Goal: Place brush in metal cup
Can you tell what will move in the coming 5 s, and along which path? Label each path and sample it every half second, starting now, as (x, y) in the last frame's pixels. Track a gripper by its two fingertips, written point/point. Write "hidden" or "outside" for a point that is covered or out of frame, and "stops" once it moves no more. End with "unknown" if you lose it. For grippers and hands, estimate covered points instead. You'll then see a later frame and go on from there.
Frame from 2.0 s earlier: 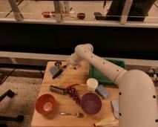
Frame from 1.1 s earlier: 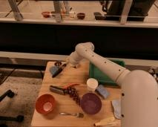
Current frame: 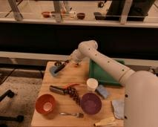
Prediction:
black brush: (62, 67) (64, 65) (65, 63) (65, 62) (64, 61) (63, 61) (62, 61) (61, 61) (60, 61) (60, 61) (59, 61)
robot's right gripper: (70, 61)/(69, 60) (72, 60)/(72, 59) (73, 58)/(73, 57) (73, 56)/(73, 55) (73, 55)/(73, 54) (72, 56)/(72, 55) (71, 56)/(71, 55) (69, 56)/(69, 55) (68, 56)/(68, 56) (67, 56)/(67, 56) (66, 56)/(66, 56)

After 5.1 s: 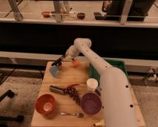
black brush: (59, 61) (58, 61) (56, 62) (55, 63) (54, 63) (54, 63) (54, 63) (54, 64) stops
robot's right gripper: (66, 56)/(66, 56) (65, 57)/(64, 56) (63, 58)/(63, 57) (62, 59)/(62, 58) (61, 60)/(61, 59) (61, 59)/(61, 59) (61, 59)/(61, 59) (60, 60)/(60, 59) stops

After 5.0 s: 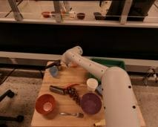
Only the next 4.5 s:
black brush: (53, 64) (53, 64) (53, 64) (53, 64) (54, 61) stops
orange ball: (75, 63) (75, 63) (75, 63) (75, 63) (77, 66) (80, 69) (80, 70) (79, 66) (76, 64) (75, 64)
robot's right gripper: (60, 61)/(60, 60) (60, 62)/(60, 60) (60, 67)/(60, 57) (60, 68)/(60, 55) stops

